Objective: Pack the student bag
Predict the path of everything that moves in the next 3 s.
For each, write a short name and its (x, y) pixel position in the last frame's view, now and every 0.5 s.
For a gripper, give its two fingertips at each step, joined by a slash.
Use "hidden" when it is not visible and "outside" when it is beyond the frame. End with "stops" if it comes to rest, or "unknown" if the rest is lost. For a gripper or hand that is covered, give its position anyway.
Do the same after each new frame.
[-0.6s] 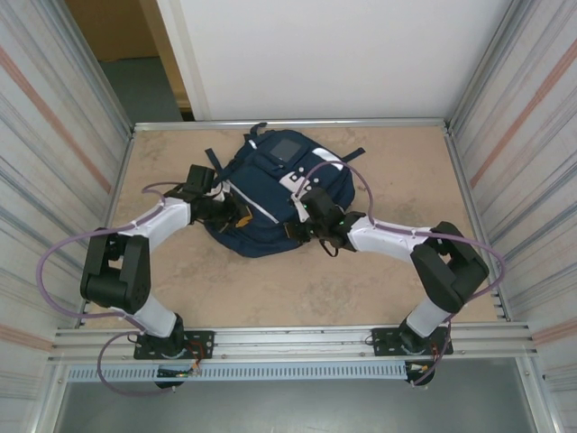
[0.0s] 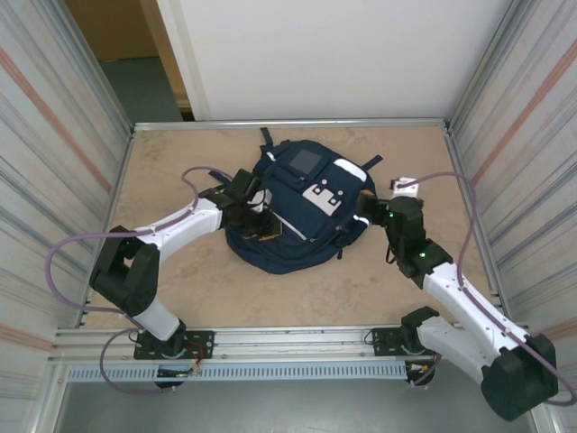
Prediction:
left gripper: (280, 227)/(267, 238) (247, 222)/(239, 236) (214, 207)/(212, 223) stops
right gripper: (366, 192)/(360, 207) (381, 212)/(376, 226) (383, 213)/(380, 227) (382, 205)/(380, 219) (381, 200)/(380, 215) stops

